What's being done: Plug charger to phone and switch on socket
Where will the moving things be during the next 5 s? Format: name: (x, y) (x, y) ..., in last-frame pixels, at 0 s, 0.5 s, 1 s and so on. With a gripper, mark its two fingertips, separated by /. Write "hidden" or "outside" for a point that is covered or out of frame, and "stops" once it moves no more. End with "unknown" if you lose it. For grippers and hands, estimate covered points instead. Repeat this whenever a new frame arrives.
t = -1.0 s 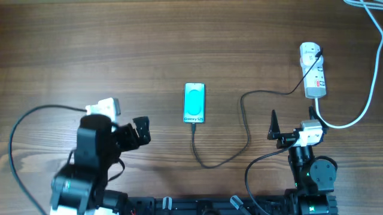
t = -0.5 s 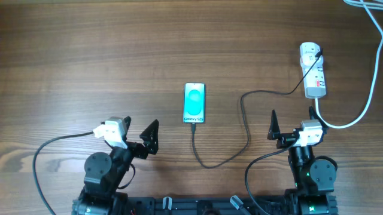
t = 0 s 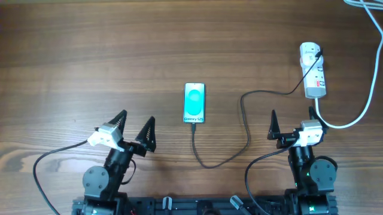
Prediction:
robot's left gripper: (125, 111)/(152, 117) (112, 113)/(142, 116) (108, 113)/(140, 116) stops

